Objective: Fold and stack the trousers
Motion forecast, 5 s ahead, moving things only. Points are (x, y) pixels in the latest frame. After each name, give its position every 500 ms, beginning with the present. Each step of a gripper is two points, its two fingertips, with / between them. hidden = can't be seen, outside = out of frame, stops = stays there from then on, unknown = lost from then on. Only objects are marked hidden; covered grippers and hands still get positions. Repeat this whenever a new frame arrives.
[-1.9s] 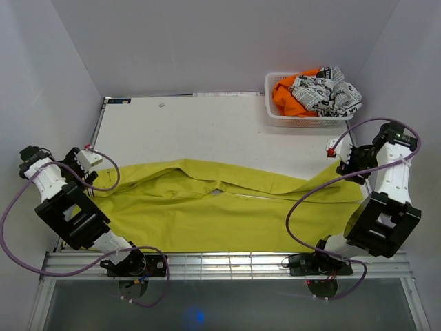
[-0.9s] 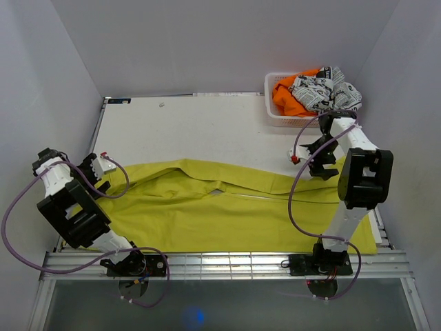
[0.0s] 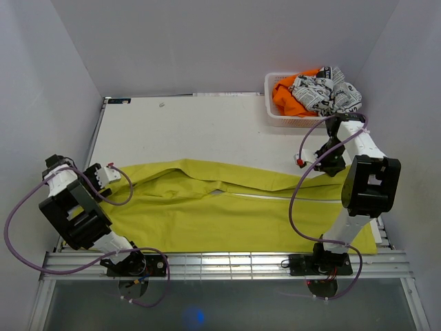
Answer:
yellow-green trousers: (217, 210) (217, 212) (215, 216) (217, 201) (217, 191) (213, 193) (212, 194) (215, 183) (214, 187) stops
robot's left gripper: (95, 183)/(102, 199) (77, 169)/(77, 169) (92, 222)/(92, 222) (92, 196)/(92, 196) (89, 156)/(89, 156) (79, 171)/(79, 171) (86, 199)/(86, 199) (95, 179)/(95, 179) (90, 190)/(90, 190) (80, 182)/(93, 197) (95, 155)/(110, 171)
robot's right gripper: (331, 176)/(331, 176) (343, 172)/(343, 172) (341, 225)/(341, 225) (338, 197)/(338, 197) (344, 165)/(344, 165) (342, 205)/(342, 205) (338, 222)/(338, 222) (350, 187)/(350, 187) (344, 212)/(344, 212) (358, 204)/(361, 183) (367, 184)/(376, 166)

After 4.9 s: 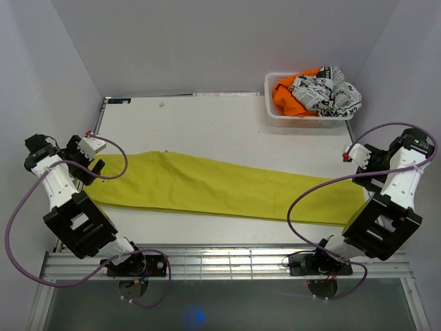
yellow-green trousers: (214, 188) (214, 188) (214, 188) (214, 188) (224, 198) (224, 198) (223, 205) (222, 209) stops
robot's left gripper: (85, 157)/(101, 173) (112, 172)/(125, 177) (116, 164)/(130, 169) (161, 180)/(165, 188) (172, 177)/(181, 192) (156, 142)/(170, 150) (155, 142)/(168, 147) (175, 158)/(186, 166) (175, 170)/(183, 176) (180, 172)/(180, 172) (178, 164)/(182, 167)
robot's right gripper: (367, 189)/(375, 168) (346, 202)/(356, 195) (314, 190)/(321, 181) (255, 149)/(260, 142) (221, 162)/(225, 156) (202, 172)/(205, 165) (197, 185)/(197, 185) (196, 198)/(196, 198) (197, 195)/(197, 195) (205, 199)/(204, 178) (230, 199)/(230, 190)

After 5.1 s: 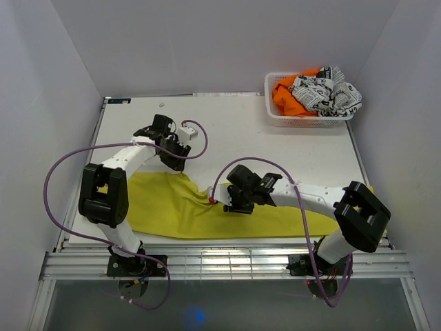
yellow-green trousers: (223, 210) (223, 210) (223, 208) (225, 203) (225, 203) (221, 200) (205, 185) stops
robot's left gripper: (178, 165)/(184, 170) (181, 172)/(184, 174) (180, 167)/(180, 167) (176, 147)/(176, 147) (140, 137)/(158, 145) (126, 186)/(144, 190) (102, 181)/(122, 184) (106, 169)/(126, 173) (110, 170)/(129, 174) stops
robot's right gripper: (237, 210)/(237, 203) (248, 218)/(248, 212) (248, 218)/(248, 213) (247, 218)/(247, 213) (249, 198)/(252, 186) (247, 197)/(251, 187) (251, 176)/(259, 165) (344, 173)/(358, 174) (338, 193)/(352, 196) (346, 190)/(362, 192) (342, 192)/(355, 194)

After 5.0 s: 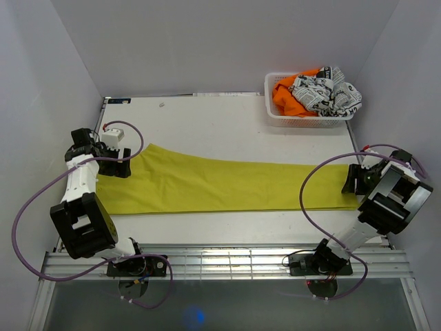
yellow-green trousers: (205, 185) (205, 185) (203, 183) (199, 182) (192, 182) (186, 183) stops
robot's left gripper: (110, 169)/(130, 173) (110, 168)/(130, 172) (116, 174)/(135, 178) (122, 182)/(140, 184) (123, 185)/(141, 186) (122, 186)/(140, 187) (122, 187)/(141, 188) (122, 187)/(140, 187) (123, 186)/(141, 187) (139, 170)/(155, 174) (184, 183)/(190, 185)
robot's right gripper: (342, 192)/(355, 193) (340, 193)/(340, 193) (356, 172)/(356, 172) (280, 166)/(281, 166) (237, 173)/(237, 173) (215, 178)/(215, 178) (208, 177)/(208, 177) (201, 180)/(202, 180) (195, 178)/(199, 177) (220, 159)/(226, 157) (259, 193)/(262, 193)

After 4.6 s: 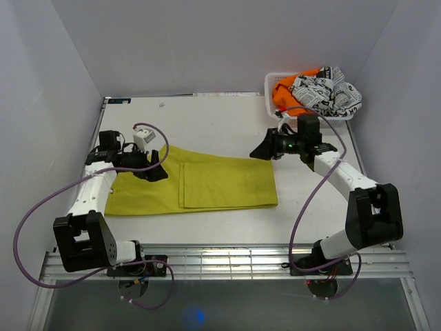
yellow-green trousers: (183, 183) (183, 183) (183, 183) (183, 183) (190, 182) (232, 178) (235, 177) (224, 178) (214, 180) (210, 181) (208, 180)
robot's left gripper: (156, 170)/(167, 175) (183, 189)/(190, 189) (181, 183)/(192, 182) (151, 170)/(162, 167) (138, 171)/(150, 167) (132, 176)/(146, 173) (144, 190)/(152, 186) (158, 189)/(158, 189) stops
robot's right gripper: (249, 155)/(252, 154) (262, 197)/(264, 198) (281, 181)/(289, 181) (271, 183)/(278, 185) (273, 186)/(273, 186) (325, 168)/(325, 168) (298, 161)/(298, 161) (256, 154)/(256, 154) (210, 163)/(210, 163) (189, 172)/(189, 172) (176, 177)/(176, 177)

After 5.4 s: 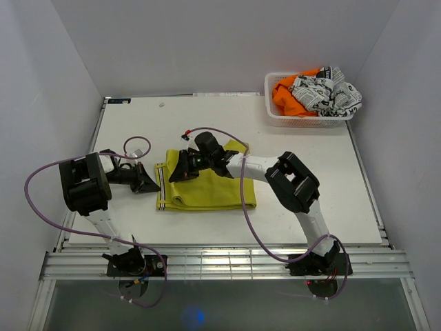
yellow-green trousers: (207, 180) (206, 180) (206, 179) (206, 179) (206, 179) (205, 173) (204, 171) (199, 167) (193, 165) (187, 162) (179, 159)
robot's left gripper: (160, 188)/(160, 188) (161, 188)/(161, 188) (162, 188)/(162, 188) (132, 171)/(141, 165) (165, 161)/(169, 159) (174, 161)/(176, 156) (171, 170)/(173, 166) (172, 192)/(173, 185) (142, 160)/(155, 155) (178, 166)/(198, 165) (173, 172)/(192, 168)
robot's right gripper: (169, 180)/(169, 180) (164, 179)/(164, 179) (160, 186)/(160, 186) (159, 171)/(170, 171) (216, 161)/(223, 158) (223, 156)/(230, 158) (232, 167)/(238, 166) (230, 189)/(235, 193) (227, 164)/(234, 164) (254, 145)/(266, 140) (257, 152)/(269, 148)

